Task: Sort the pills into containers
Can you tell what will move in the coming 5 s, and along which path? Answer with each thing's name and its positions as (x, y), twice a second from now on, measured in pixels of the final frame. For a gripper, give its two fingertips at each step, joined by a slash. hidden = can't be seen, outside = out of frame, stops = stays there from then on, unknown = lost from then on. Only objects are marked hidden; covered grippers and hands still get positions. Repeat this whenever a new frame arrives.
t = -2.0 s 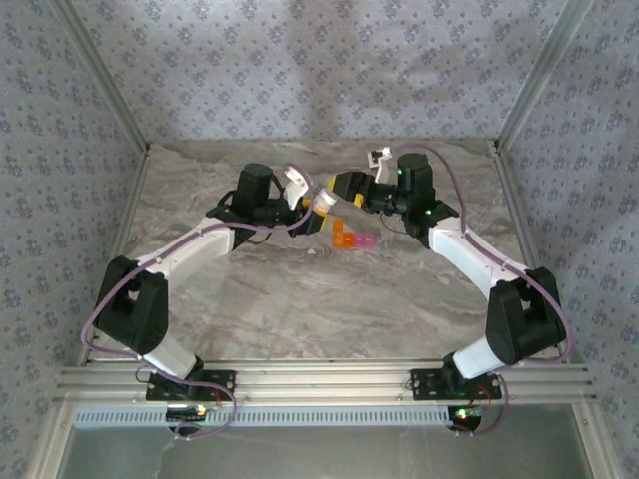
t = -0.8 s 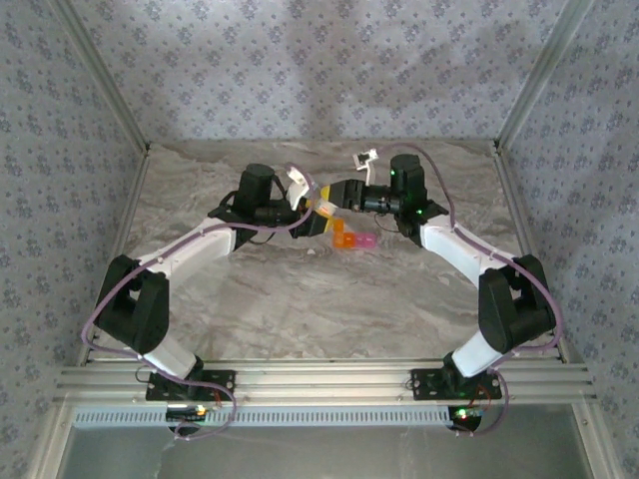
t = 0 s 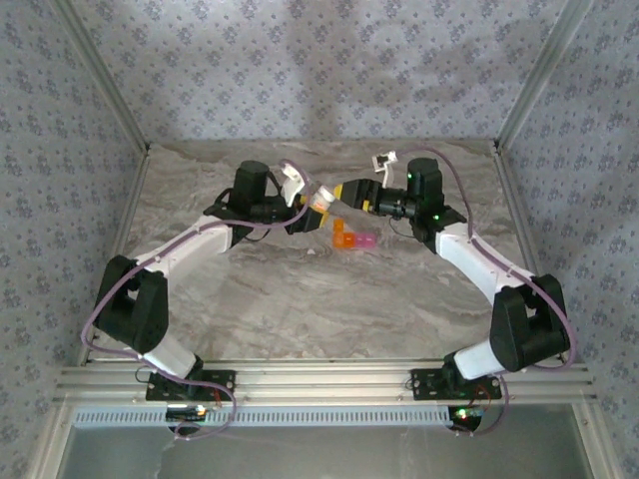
white pill bottle with orange label: (318, 206) (321, 208) (324, 210) (324, 210) (321, 207) (314, 210) (305, 211) (299, 212) (302, 219) stops
white bottle cap: (326, 194) (330, 197) (332, 200) (332, 200) hidden hidden hidden hidden (408, 260) stops
robot's left gripper: (321, 206)/(327, 215) (324, 207)/(331, 217) (326, 209)/(332, 219) (325, 209)/(332, 219) (325, 206)/(330, 214) (316, 211)/(323, 219) (307, 211)/(315, 219) (298, 213)/(307, 221) (298, 218)/(307, 226) (304, 220)/(313, 228) (304, 222)/(314, 230)
robot's right gripper: (335, 191)/(347, 195) (328, 185)/(343, 195) (323, 188)/(337, 196) (327, 192)/(334, 195) (339, 180)/(344, 180) (370, 205)/(379, 208) (403, 243)/(413, 247) (404, 254)/(419, 260) (398, 247)/(420, 255) (379, 230)/(399, 236) (364, 217)/(380, 222)

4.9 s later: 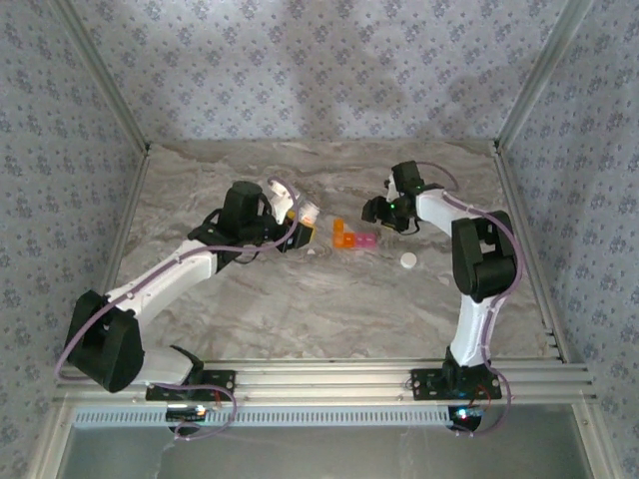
white pill bottle with orange label: (305, 220) (306, 220) (307, 220) (307, 220) (308, 226) (311, 240) (312, 251) (312, 257) stops
orange and pink pill organizer: (353, 238) (353, 238) (352, 239) (345, 248) (339, 253) stops
robot's left gripper: (305, 221)/(314, 229) (305, 220)/(315, 228) (306, 221)/(315, 229) (307, 222)/(316, 230) (307, 226)/(316, 234) (311, 242)/(319, 249) (311, 254)/(319, 261) (308, 264)/(318, 270) stops
robot's right gripper: (365, 218)/(382, 224) (358, 218)/(366, 221) (352, 230)/(358, 232) (339, 239)/(346, 240) (335, 237)/(351, 241) (350, 224)/(380, 227) (367, 216)/(399, 219) (348, 244)/(377, 243) (348, 253)/(377, 251) stops

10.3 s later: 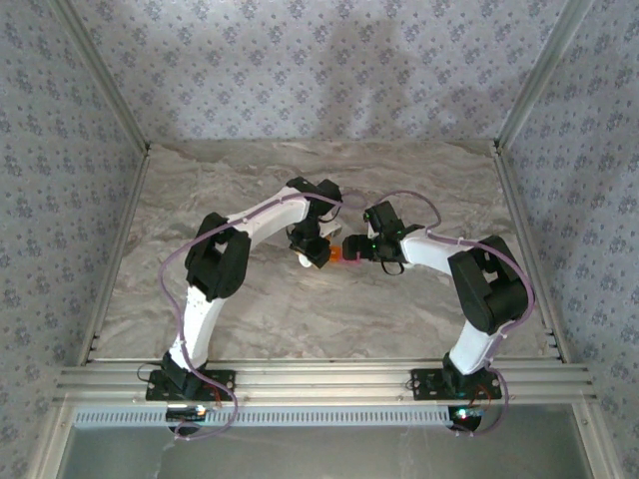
white pill bottle with orange label: (313, 254) (313, 252) (313, 252) (313, 254) (313, 255) (313, 255) (316, 250) (316, 241) (316, 225) (317, 211) (320, 207)
robot's left gripper: (305, 259)/(316, 266) (305, 255)/(316, 263) (305, 256)/(315, 264) (305, 258)/(316, 266) (302, 260)/(313, 267) (307, 260)/(317, 267) (311, 252)/(321, 260) (311, 243)/(320, 251) (314, 222)/(323, 232) (311, 203)/(322, 213) (319, 202)/(329, 213)
robot's right gripper: (348, 252)/(376, 253) (348, 252)/(375, 252) (348, 251)/(376, 252) (349, 251)/(376, 252) (349, 250)/(376, 252) (349, 250)/(376, 252) (349, 250)/(377, 253) (359, 233)/(390, 239) (381, 233)/(414, 242) (396, 250)/(424, 256) (399, 260)/(421, 263)

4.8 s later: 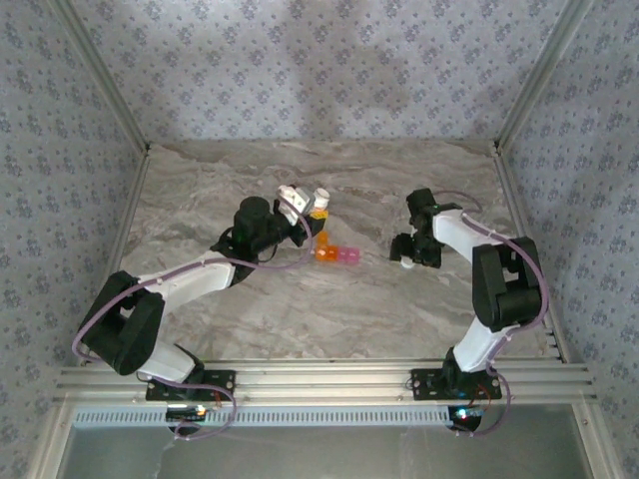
white pill bottle with orange label: (318, 207) (323, 208) (323, 208) (321, 208) (324, 211) (327, 215) (330, 217) (334, 216) (338, 215) (338, 219) (335, 224)
white bottle cap: (408, 260) (408, 260) (408, 260) (403, 239) (386, 210) (373, 196) (363, 192) (356, 197) (348, 202) (346, 207) (342, 213)
robot's left gripper: (315, 202)/(326, 212) (321, 202)/(330, 214) (322, 202)/(331, 214) (320, 201)/(329, 213) (325, 204)/(333, 216) (328, 211)/(335, 223) (337, 207)/(343, 219) (343, 204)/(349, 216) (344, 206)/(349, 218) (344, 211)/(348, 224) (341, 216)/(345, 228)
robot's right gripper: (398, 260)/(423, 264) (400, 258)/(420, 261) (402, 260)/(415, 262) (400, 244)/(411, 246) (382, 207)/(394, 208) (369, 192)/(380, 193) (356, 187)/(365, 187) (348, 197)/(357, 197) (344, 202)/(353, 201) (344, 208)/(353, 207) (340, 213)/(348, 213)

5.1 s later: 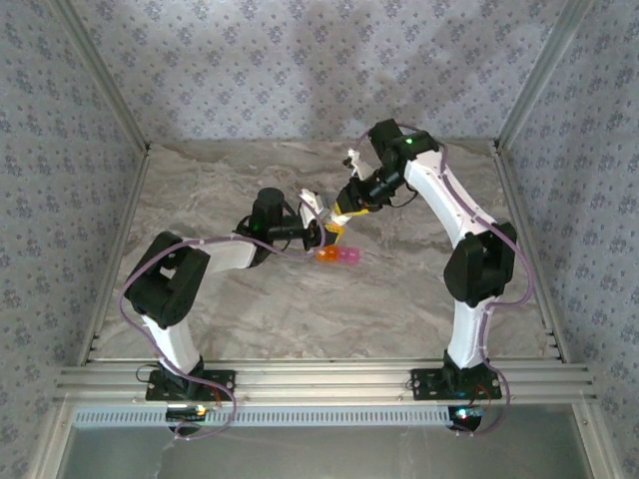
white pill bottle with orange label: (334, 225) (334, 225) (336, 222) (337, 219) (337, 215) stops
white bottle cap: (341, 214) (341, 214) (343, 211) (344, 209) (344, 204) stops
robot's left gripper: (340, 217)/(344, 229) (339, 218)/(344, 230) (342, 213)/(347, 225) (343, 211)/(347, 224) (343, 208)/(347, 220) (346, 205)/(349, 217) (347, 204)/(350, 216) (347, 205)/(350, 217) (345, 206)/(349, 218) (340, 210)/(346, 221) (344, 205)/(350, 217)
robot's right gripper: (339, 214)/(347, 214) (336, 214)/(348, 215) (329, 215)/(349, 216) (333, 201)/(358, 204) (351, 182)/(373, 185) (351, 180)/(369, 179) (340, 194)/(356, 190) (341, 197)/(352, 195) (341, 198)/(350, 198) (338, 200)/(349, 202) (336, 192)/(354, 199)

